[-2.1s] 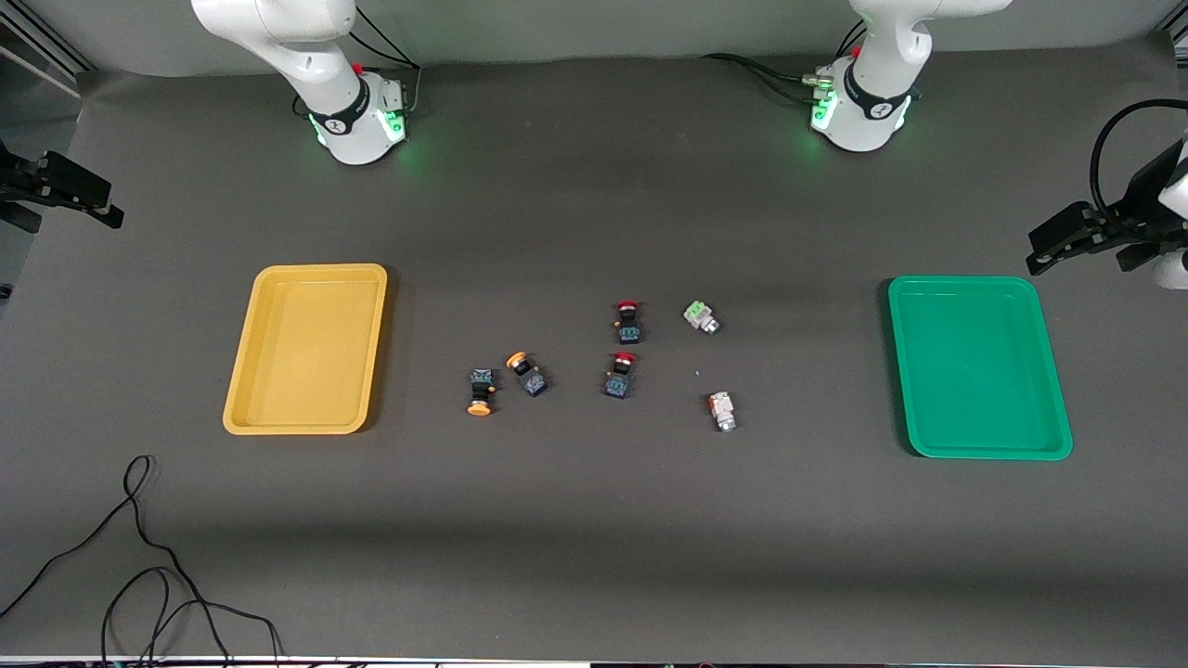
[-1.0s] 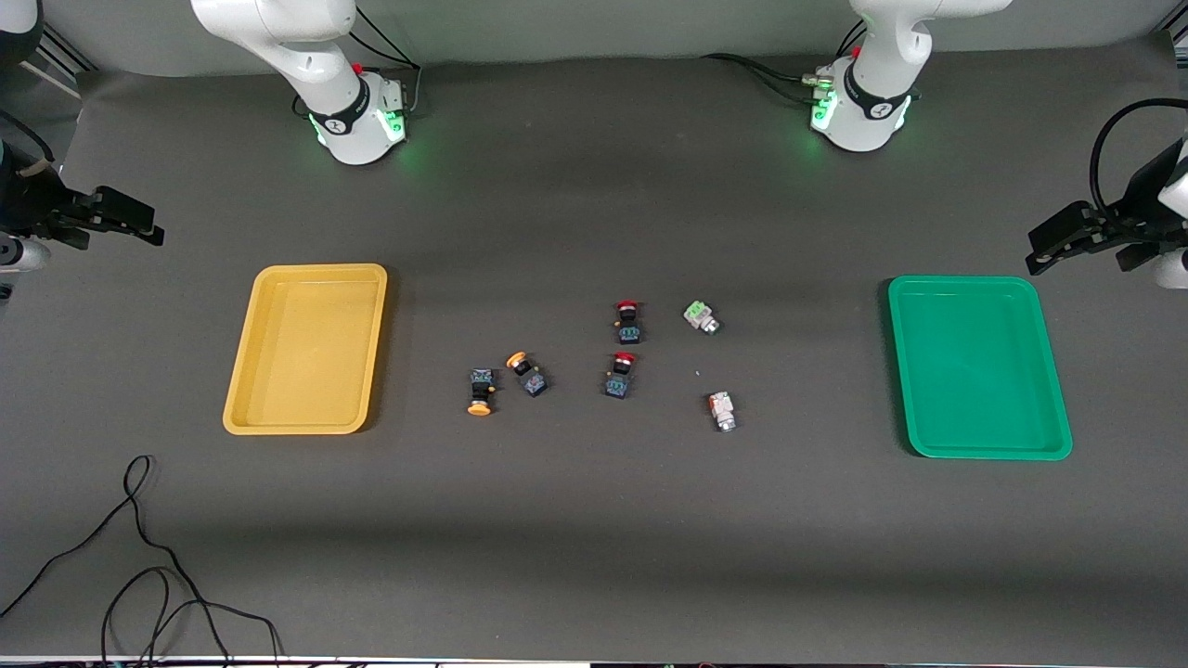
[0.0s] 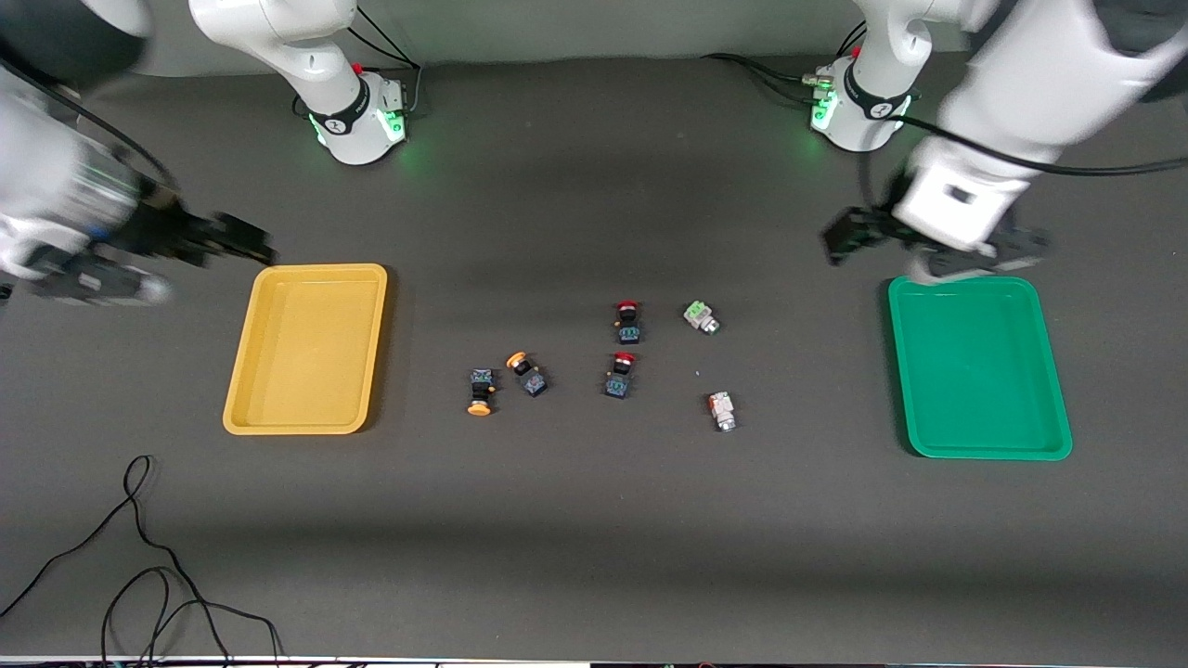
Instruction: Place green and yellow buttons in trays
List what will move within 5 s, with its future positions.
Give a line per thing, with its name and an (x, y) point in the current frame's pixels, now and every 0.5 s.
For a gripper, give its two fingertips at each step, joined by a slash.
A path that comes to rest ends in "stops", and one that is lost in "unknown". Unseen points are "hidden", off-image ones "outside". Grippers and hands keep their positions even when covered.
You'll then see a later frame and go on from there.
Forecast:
yellow-capped black button: (481, 392) (481, 392) (481, 392) (482, 393) (479, 395) (392, 374) (301, 353) (297, 354) (320, 358) stops
robot's left gripper: (836, 260)/(903, 245) (724, 232)/(784, 207) (698, 266)/(746, 235) (682, 314)/(722, 286) (694, 339)/(730, 311) (693, 346)/(728, 319) (681, 339)/(714, 315) (687, 333)/(703, 322) (691, 333)/(707, 321) (748, 308)/(769, 296) (941, 326)/(967, 323)
robot's right gripper: (207, 260)/(270, 260) (351, 343)/(407, 349) (431, 377)/(480, 383) (452, 389)/(498, 395) (473, 394)/(495, 397) (390, 375)/(414, 378) (271, 352)/(295, 350) (291, 358)/(313, 356) (315, 360)/(336, 359) (299, 358)/(345, 354) (285, 349)/(335, 347)

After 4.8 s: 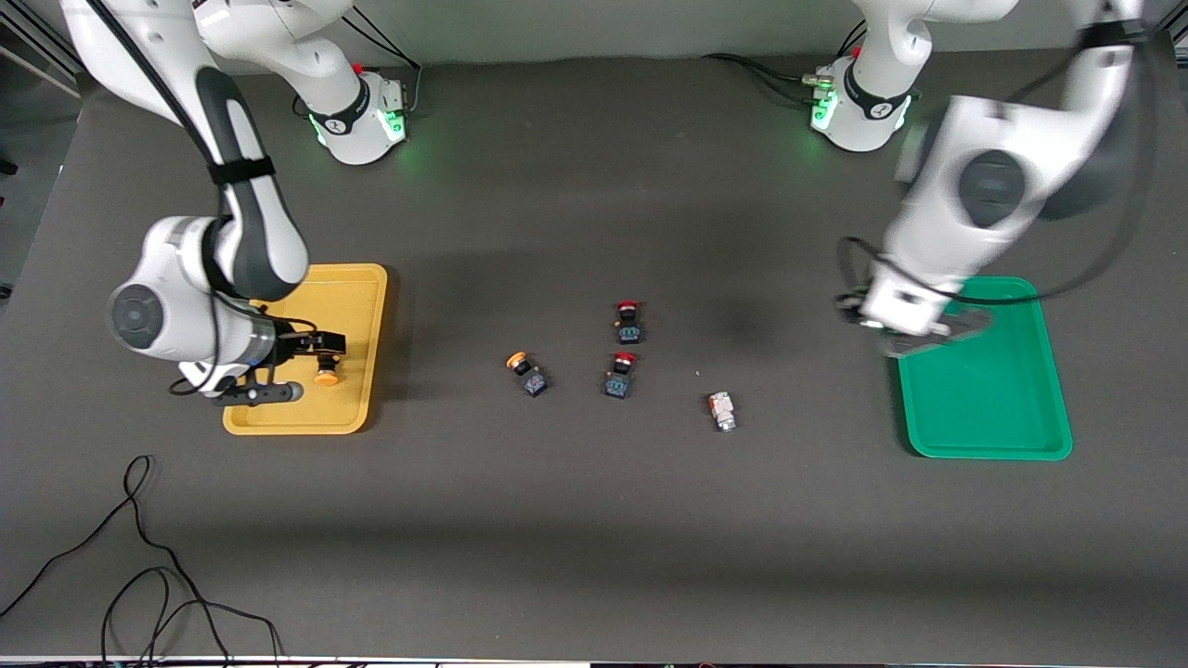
yellow-capped black button: (527, 373) (527, 373) (527, 373) (527, 373) (524, 376) (521, 381) (495, 375) (400, 359) (260, 337) (243, 346) (250, 357)
green and white button: hidden (995, 341) (966, 373) (947, 377) stops
robot's left gripper: (856, 319)/(881, 311) (978, 339)/(1004, 339) (953, 375)/(976, 375) (935, 376)/(966, 377) (939, 376)/(991, 377) (914, 378)/(970, 379) (787, 382)/(840, 374) (732, 385)/(781, 367) (710, 402)/(753, 383) (700, 402)/(740, 384) (720, 408)/(735, 401)
robot's right gripper: (293, 353)/(341, 349) (327, 350)/(378, 348) (434, 354)/(489, 352) (516, 379)/(564, 358) (495, 394)/(537, 369) (507, 393)/(532, 379) (506, 388)/(527, 377) (386, 349)/(410, 339) (249, 339)/(276, 332) (221, 350)/(246, 347) (231, 364)/(256, 361)

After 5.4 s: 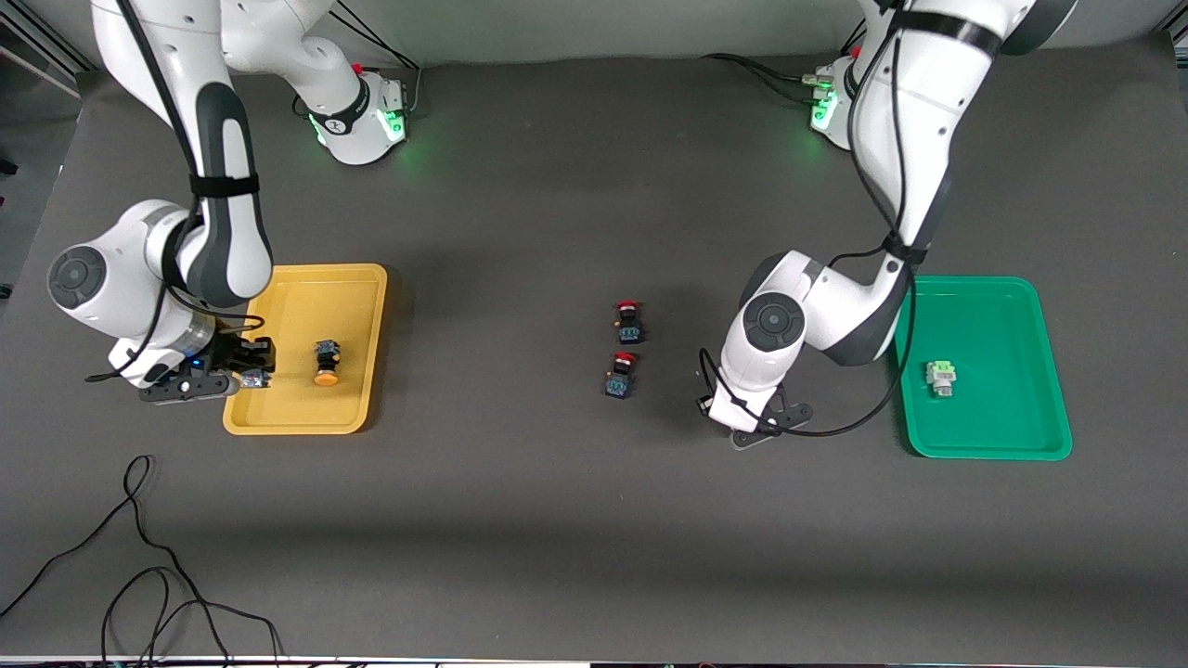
yellow-capped black button: (254, 366) (264, 375) (275, 382) (286, 386) stops
white button with orange tab: hidden hidden hidden (1030, 369) (1013, 379) stops
robot's left gripper: (723, 412)/(739, 405) (768, 364)/(788, 359) (974, 362)/(997, 363) (1022, 355)/(1042, 357) (1007, 370)/(1025, 371) (1001, 375)/(1045, 377) (1059, 347)/(1124, 350) (1101, 298)/(1183, 299) (1046, 270)/(1134, 273) (1003, 264)/(1085, 266) (1009, 267)/(1092, 267)
robot's right gripper: (247, 372)/(271, 369) (268, 385)/(291, 382) (259, 387)/(282, 384) (258, 394)/(299, 387) (218, 390)/(260, 382) (137, 330)/(190, 323) (60, 286)/(136, 279) (60, 284)/(135, 277) (55, 282)/(127, 277) (39, 291)/(110, 282) (22, 283)/(88, 270)

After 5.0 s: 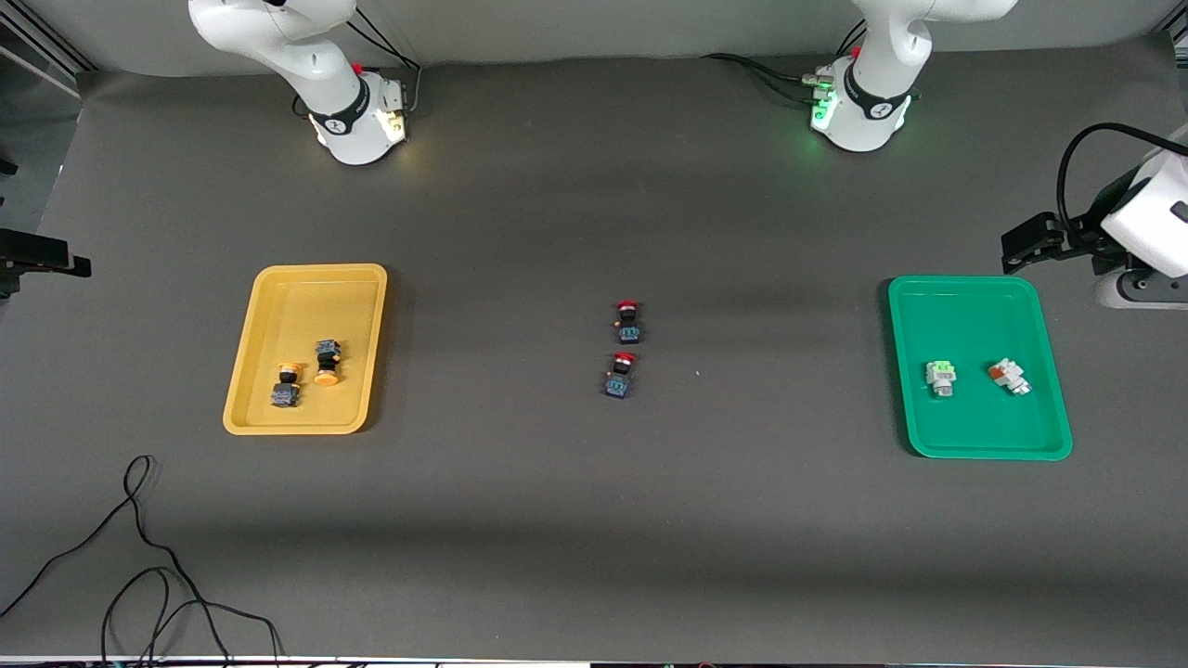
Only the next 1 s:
robot's right gripper: (22, 283)/(88, 270) (29, 268)/(97, 257) (79, 240)/(144, 231)

